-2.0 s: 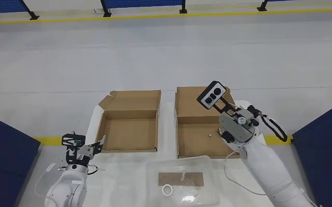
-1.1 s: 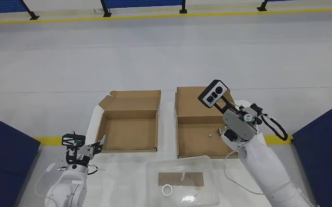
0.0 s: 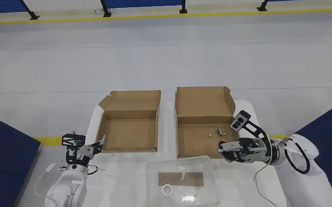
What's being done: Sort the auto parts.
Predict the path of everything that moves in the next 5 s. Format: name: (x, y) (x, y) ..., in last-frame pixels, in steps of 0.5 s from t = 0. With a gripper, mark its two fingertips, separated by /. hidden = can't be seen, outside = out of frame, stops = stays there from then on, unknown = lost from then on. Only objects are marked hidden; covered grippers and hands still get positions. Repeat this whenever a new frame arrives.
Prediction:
small metal fitting: (219, 151) (202, 131) (202, 131) (204, 130) hidden hidden hidden hidden hidden hidden (200, 135)
robot's right gripper: (220, 148)/(219, 149) (203, 130)/(203, 130) (201, 129)/(201, 130) (205, 127)/(206, 127) (202, 130)/(203, 130) (202, 133)/(203, 134) (200, 134)/(201, 134) (200, 134)/(200, 134) (196, 131)/(204, 134) (186, 126)/(208, 134) (194, 128)/(211, 137)

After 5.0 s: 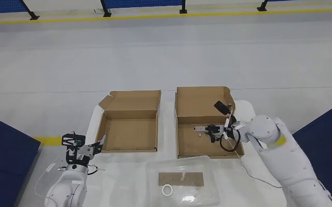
robot's left gripper: (75, 131)/(108, 135) (75, 131)/(108, 135) (75, 131)/(108, 135) (93, 130)/(123, 143) (113, 132)/(138, 156) (128, 142)/(145, 175) (157, 165)/(167, 206) (165, 175)/outside (167, 175)/outside (173, 173)/outside (173, 172)/outside
robot's right gripper: (194, 128)/(211, 137) (225, 142)/(224, 147) (229, 145)/(225, 149) stops

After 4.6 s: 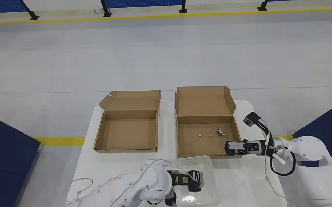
robot's left gripper: (174, 172)/outside (172, 172)/outside (169, 170)/(170, 205) (166, 168)/(167, 202) (166, 169)/(167, 204) (166, 168)/(167, 201) (166, 177)/(166, 192) (167, 180)/(167, 191) stops

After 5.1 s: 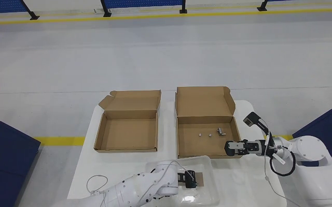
white ring: hidden hidden hidden hidden (176, 185) (178, 179) (178, 167) (169, 154) (162, 147) (156, 142) (144, 137)
robot's left gripper: (167, 180)/(168, 192) (167, 183)/(167, 191) (168, 183)/(168, 184) (171, 182)/(171, 182) (178, 179)/(178, 180) (183, 172)/(183, 173) (181, 166)/(181, 167) (168, 145)/(168, 146) (168, 142)/(168, 143) (154, 131)/(155, 132) (148, 129)/(148, 130)

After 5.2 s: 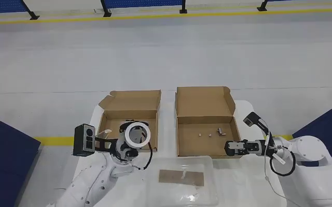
white ring: (137, 135) (123, 131) (105, 129) (103, 135) (101, 141) (126, 145) (121, 142) (129, 136) (136, 134) (152, 125) (156, 120)
robot's left gripper: (138, 124)/(139, 125) (134, 126)/(134, 127) (105, 111)/(104, 112) (132, 120)/(132, 121) (112, 125)/(111, 127) (131, 128)/(131, 130) (127, 125)/(127, 127) (134, 121)/(134, 123) (140, 120)/(141, 121) (151, 118)/(151, 118) (155, 112)/(155, 113)

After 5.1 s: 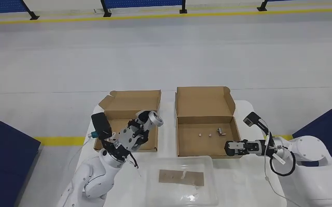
white ring: (156, 119) (153, 124) (146, 127) (143, 125) hidden hidden hidden hidden (136, 133) stops
robot's left gripper: (155, 112)/(155, 113) (149, 122)/(149, 122) (144, 126)/(144, 126) (140, 124)/(141, 124) (135, 127)/(135, 127) (134, 129)/(134, 129) (134, 129)/(134, 129) (134, 133)/(134, 133) (133, 135)/(134, 135) (131, 136)/(137, 134) (129, 133)/(142, 129)

